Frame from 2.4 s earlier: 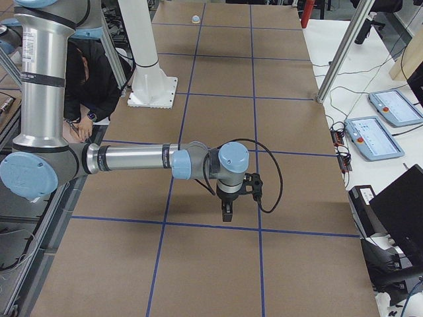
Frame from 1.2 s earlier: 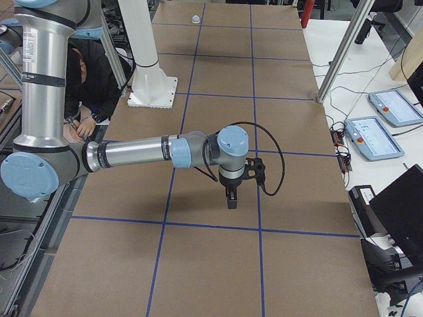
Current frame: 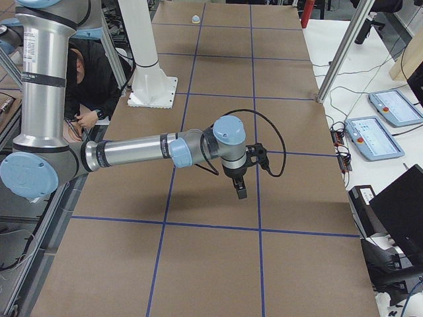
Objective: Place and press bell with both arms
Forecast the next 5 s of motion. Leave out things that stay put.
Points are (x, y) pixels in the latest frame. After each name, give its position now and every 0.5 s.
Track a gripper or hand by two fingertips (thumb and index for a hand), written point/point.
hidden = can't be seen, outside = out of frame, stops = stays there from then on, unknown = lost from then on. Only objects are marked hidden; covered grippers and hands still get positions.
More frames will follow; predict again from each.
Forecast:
human hand on the right: (77, 118)/(77, 125) (80, 121)/(81, 129) (83, 124)/(84, 132) (82, 125)/(82, 133) (80, 127)/(81, 135) (79, 127)/(79, 136) stops
robot's left gripper: outside/(229, 2) (224, 5)/(221, 10) (208, 12)/(205, 16) (200, 16)/(197, 21) (196, 18)/(192, 22) (196, 19)/(192, 23) (195, 20)/(192, 24) stops

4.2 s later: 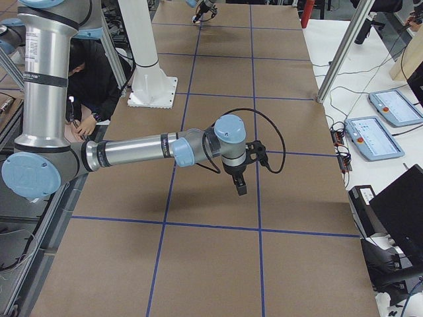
small blue and white bell: (196, 20) (196, 20) (197, 20) (198, 18) (211, 24) (224, 29) (230, 43) (236, 58) (239, 74) (238, 83) (236, 89)
robot's left gripper: (194, 21)/(190, 25) (193, 22)/(191, 26) (194, 23)/(191, 26) (195, 21)/(193, 24) (206, 25)/(203, 29) (220, 32)/(218, 35) (232, 41)/(231, 45) (234, 57)/(234, 62) (237, 75)/(238, 81) (236, 85)/(237, 91) (233, 89)/(234, 95)

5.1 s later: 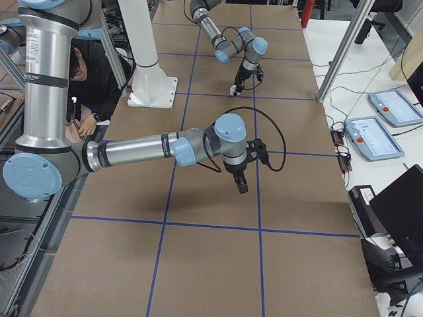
robot's left gripper: (233, 89)/(234, 95) (233, 89)/(233, 96) (233, 88)/(234, 97) (245, 77)/(247, 85) (256, 57)/(257, 63) (253, 30)/(250, 35) (244, 7)/(239, 14) outside outside stops
robot's right gripper: (235, 170)/(242, 190) (235, 170)/(242, 190) (235, 170)/(242, 190) (240, 163)/(247, 183) (249, 143)/(255, 161) (254, 116)/(258, 133) (253, 87)/(255, 101) (250, 73)/(250, 85) (245, 76)/(245, 85) (240, 85)/(240, 90) (235, 90)/(235, 90)

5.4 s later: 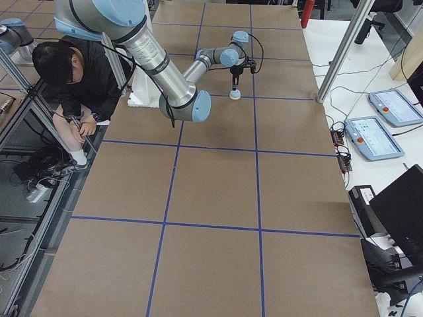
robot's right gripper: (234, 90)/(234, 90) (233, 91)/(233, 91) (233, 91)/(233, 91) (234, 90)/(234, 90) (243, 88)/(243, 89) (258, 90)/(259, 101) (272, 117)/(276, 132) (267, 157)/(273, 177) (247, 192)/(251, 215) (240, 196)/(242, 220) (242, 193)/(243, 217)

